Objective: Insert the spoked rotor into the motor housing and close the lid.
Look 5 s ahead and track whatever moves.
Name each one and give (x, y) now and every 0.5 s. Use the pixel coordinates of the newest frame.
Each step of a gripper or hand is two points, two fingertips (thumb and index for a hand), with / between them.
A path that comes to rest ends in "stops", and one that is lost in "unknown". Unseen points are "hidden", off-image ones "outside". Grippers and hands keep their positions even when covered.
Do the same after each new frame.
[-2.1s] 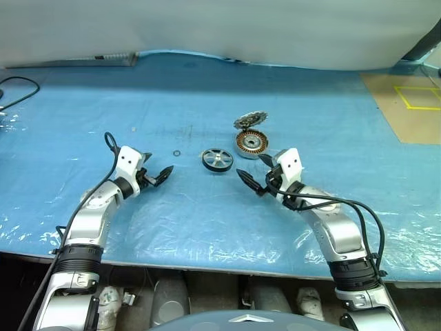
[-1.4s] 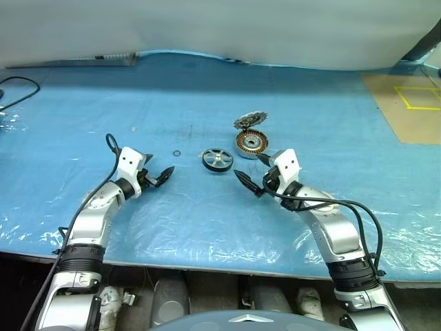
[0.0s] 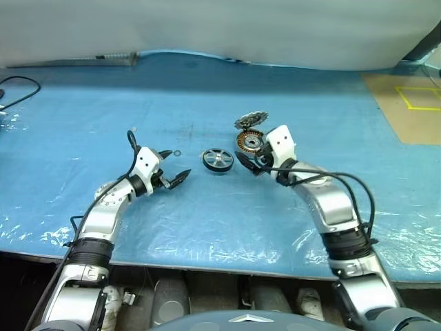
motor housing with copper coils: (252, 144) (252, 144) (251, 144) (249, 149) (241, 171) (253, 166) (268, 160) (280, 155) (280, 155) (280, 155) (276, 158)
round motor lid: (251, 120) (251, 120) (251, 120) (253, 126) (247, 148) (258, 143) (272, 136) (284, 130) (285, 130) (285, 131) (281, 135)
left gripper: (173, 151)/(191, 170) (181, 167)/(199, 187) (186, 173)/(204, 194) (187, 172)/(205, 193) (187, 172)/(205, 193) (187, 171)/(205, 193) (187, 171)/(204, 193) (187, 170)/(204, 192) (188, 169)/(206, 191) (190, 169)/(208, 192) (192, 174)/(209, 197)
right gripper: (235, 152)/(258, 140) (246, 163)/(262, 146) (243, 160)/(256, 145) (246, 163)/(253, 150) (240, 185)/(245, 172) (242, 189)/(251, 174) (246, 193)/(260, 178) (250, 192)/(268, 177) (258, 175)/(277, 159) (264, 171)/(280, 154) (265, 174)/(277, 158)
human hand: outside outside outside outside (433, 248)/(429, 269) (389, 216)/(389, 235) (336, 178)/(339, 192) (294, 148)/(299, 157) outside outside outside

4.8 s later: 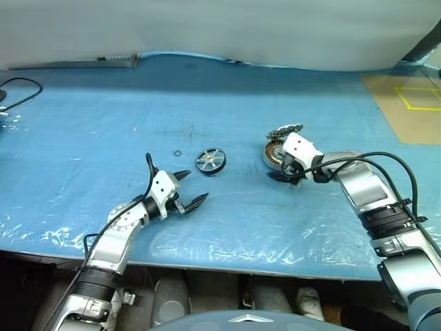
motor housing with copper coils: (280, 155) (269, 161) (243, 172) stops
round motor lid: (285, 131) (274, 141) (248, 150) (242, 145) stops
small black ring washer: (177, 153) (177, 153) (177, 153) (177, 153) (177, 153) (177, 153) (177, 153) (188, 157) (202, 163) (216, 168) (239, 170)
left gripper: (191, 171)/(209, 193) (193, 179)/(209, 202) (193, 179)/(209, 202) (193, 179)/(209, 203) (185, 169)/(202, 189) (175, 157)/(194, 173) (165, 144)/(185, 156) (181, 150)/(194, 161) (198, 157)/(206, 166) (216, 164)/(217, 172) (239, 166)/(239, 172)
right gripper: (267, 173)/(280, 155) (263, 175)/(271, 162) (234, 185)/(243, 172) (225, 180)/(236, 165) (229, 183)/(244, 167) (238, 188)/(255, 171) (246, 192)/(266, 174) (247, 192)/(268, 174) stops

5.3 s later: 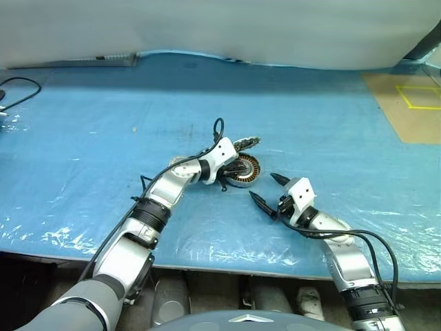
left gripper: (245, 166)/(246, 170) (250, 166)/(250, 170) (245, 172)/(244, 175) (223, 177)/(223, 180) (217, 181)/(217, 184) (212, 185)/(213, 188) (213, 188)/(213, 190) stops
right gripper: (249, 191)/(270, 173) (249, 192)/(270, 174) (258, 182)/(274, 169) (268, 163)/(272, 159) (253, 165)/(256, 162) (241, 168)/(243, 165) stops

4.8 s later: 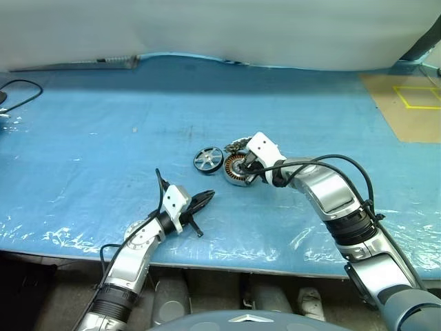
left gripper: (214, 190)/(214, 193) (214, 190)/(215, 193) (214, 191)/(215, 194) (215, 192)/(216, 195) (215, 193)/(216, 196) (211, 188)/(212, 191) (189, 162)/(189, 165) (191, 146)/(198, 158) (202, 153)/(207, 164) (205, 153)/(209, 165) (209, 153)/(212, 161)
right gripper: (238, 168)/(240, 165) (238, 169)/(240, 166) (236, 169)/(238, 166) (240, 168)/(243, 165) (236, 167)/(238, 165) (236, 167)/(238, 164) (236, 168)/(238, 165) (245, 178)/(247, 175) (254, 177)/(256, 174) stops

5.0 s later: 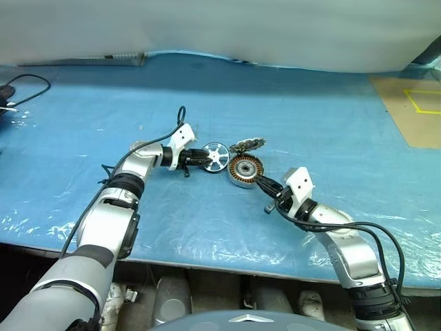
spoked rotor: (215, 157) (207, 151) (183, 170) (183, 175) (185, 178) (187, 179) (186, 177) (184, 176) (186, 176) (221, 171) (243, 165)
left gripper: (209, 153)/(212, 161) (201, 152)/(202, 156) (176, 170)/(178, 174) (176, 165)/(179, 175) (178, 156)/(182, 172) (185, 160)/(187, 177) (185, 164)/(186, 178) (185, 168)/(185, 179) (187, 169)/(187, 179) (220, 163)/(218, 174) (244, 159)/(243, 170)
right gripper: (255, 179)/(257, 176) (258, 180)/(260, 177) (260, 182)/(262, 179) (260, 182)/(262, 180) (260, 183)/(262, 180) (258, 183)/(260, 180) (258, 183)/(260, 180) (258, 182)/(260, 179) (258, 182)/(260, 180) (258, 187)/(260, 184) (260, 187)/(262, 184)

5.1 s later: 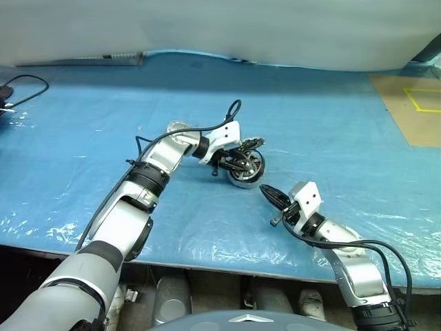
motor housing with copper coils: (245, 171) (244, 171) (242, 171) (240, 170) (239, 170) (239, 170) (236, 170) stops
round motor lid: (247, 145) (245, 143) (244, 143) (243, 143) (243, 143) (246, 144) (244, 145) (241, 145) (240, 149) (234, 165) (234, 165)
spoked rotor: (247, 164) (244, 163) (240, 163) (237, 163) (237, 165) (239, 167) (236, 167) (234, 167) (234, 167) hidden hidden
left gripper: (248, 159)/(247, 169) (244, 157)/(242, 167) (241, 157)/(239, 167) (238, 157)/(235, 167) (241, 160)/(236, 173) (241, 169)/(236, 182) (224, 179)/(223, 182) (213, 180)/(213, 182) (208, 183)/(208, 186) (212, 184)/(212, 187) (212, 177)/(212, 180)
right gripper: (260, 187)/(262, 184) (260, 187)/(262, 184) (259, 187)/(261, 185) (258, 188)/(260, 185) (259, 188)/(261, 185) (261, 185)/(263, 182) (267, 156)/(270, 153) (255, 136)/(257, 133) (233, 138)/(235, 134) (223, 162)/(226, 159) (229, 156)/(235, 149)

